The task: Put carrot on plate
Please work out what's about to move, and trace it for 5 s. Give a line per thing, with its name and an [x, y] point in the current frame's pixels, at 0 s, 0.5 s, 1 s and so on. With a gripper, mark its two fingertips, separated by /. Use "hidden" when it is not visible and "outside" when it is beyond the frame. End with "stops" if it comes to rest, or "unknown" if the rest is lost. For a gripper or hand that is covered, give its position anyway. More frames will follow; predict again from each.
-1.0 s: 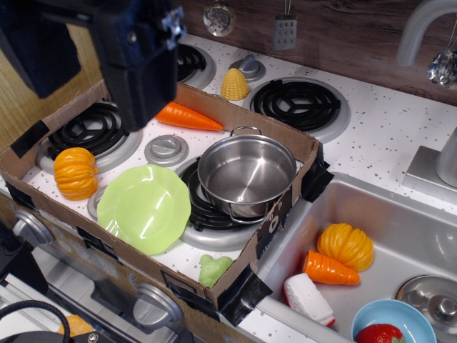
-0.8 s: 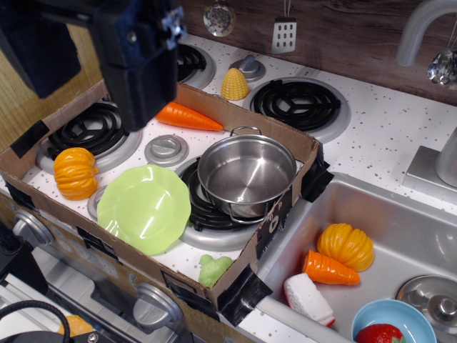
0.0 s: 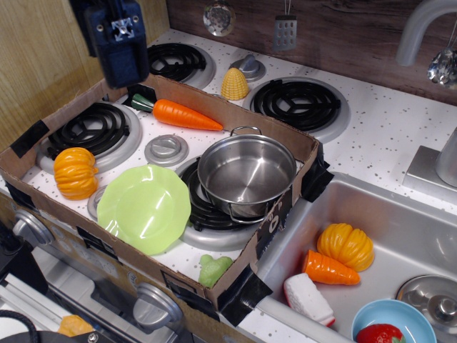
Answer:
long orange toy carrot with green stem: [179, 115] [179, 115] [179, 115] [179, 115] [179, 115] [179, 115] [179, 115] [167, 84] [154, 52] [114, 81] [99, 122]
black robot gripper: [129, 84]/[102, 56] [145, 95]/[142, 63] [143, 109]/[151, 74] [133, 110]/[147, 77] [145, 123]/[159, 87] [153, 120]/[168, 83] [155, 132]/[171, 99] [140, 94]/[156, 64] [124, 55]/[141, 30] [80, 89]/[97, 60] [68, 136]/[88, 104]

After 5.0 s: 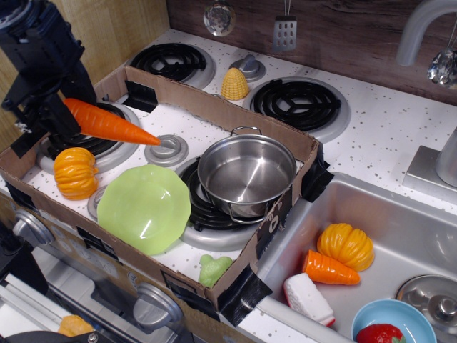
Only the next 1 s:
long orange toy carrot with green stem: [99, 122] [104, 163] [136, 177]
black robot gripper: [68, 136]/[88, 104] [73, 176]/[93, 144] [107, 189]/[126, 158]

